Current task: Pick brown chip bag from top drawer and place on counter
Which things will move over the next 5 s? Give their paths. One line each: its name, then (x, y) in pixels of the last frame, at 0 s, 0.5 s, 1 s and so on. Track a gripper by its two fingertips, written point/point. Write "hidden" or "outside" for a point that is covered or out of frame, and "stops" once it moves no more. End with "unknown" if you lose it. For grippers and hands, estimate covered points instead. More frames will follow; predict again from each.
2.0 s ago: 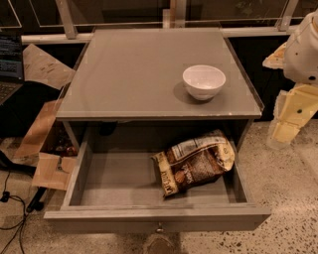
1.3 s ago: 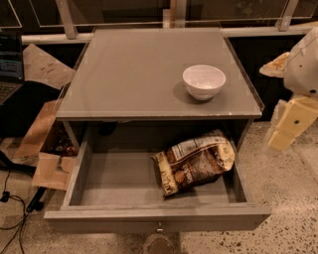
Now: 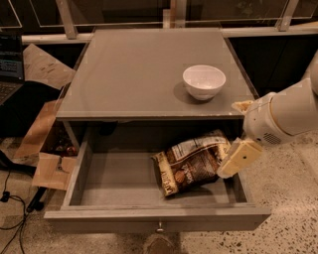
brown chip bag: (194, 163) (194, 163) (194, 163) (194, 163) (194, 163) (194, 163) (194, 163) (194, 163) (194, 163) (193, 166) (189, 174)
robot gripper: (232, 106)/(221, 176) (235, 112)/(221, 181) (234, 120)/(217, 185) (228, 125)/(211, 187) (221, 130)/(208, 190) (215, 132)/(202, 189) (209, 132)/(196, 187) (209, 137)/(196, 190) (209, 142)/(197, 193) (207, 149)/(197, 192) (202, 159)/(196, 185)

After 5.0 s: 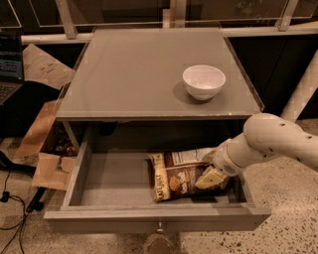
brown chip bag: (189, 174) (187, 177) (186, 178) (185, 178) (182, 179) (182, 177) (187, 173) (191, 169) (191, 163) (191, 156) (189, 146)
robot gripper: (202, 159)/(196, 185) (199, 164)/(198, 174) (198, 166)/(198, 173) (197, 166)/(197, 172) (196, 166)/(196, 171) (196, 161)/(196, 166) (199, 157)/(200, 161) (204, 153)/(204, 158) (205, 144)/(205, 149) (204, 132)/(204, 137) (203, 119)/(203, 124)

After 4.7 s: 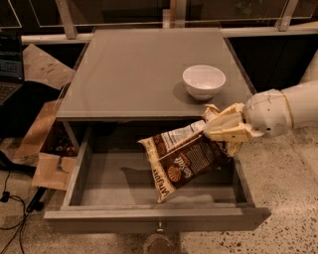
brown chip bag: (191, 152) (189, 143) (181, 137) (166, 130) (143, 117) (128, 100) (122, 86) (121, 76) (122, 72) (123, 67) (125, 67)
robot gripper: (204, 128)/(204, 133) (202, 115)/(203, 120) (195, 107)/(196, 112) (180, 98)/(181, 103) (152, 81)/(153, 86) (132, 62)/(133, 68) (123, 48)/(125, 53) (119, 40)/(121, 44) (118, 37)/(120, 41) (117, 35)/(120, 39) (118, 34)/(121, 38)

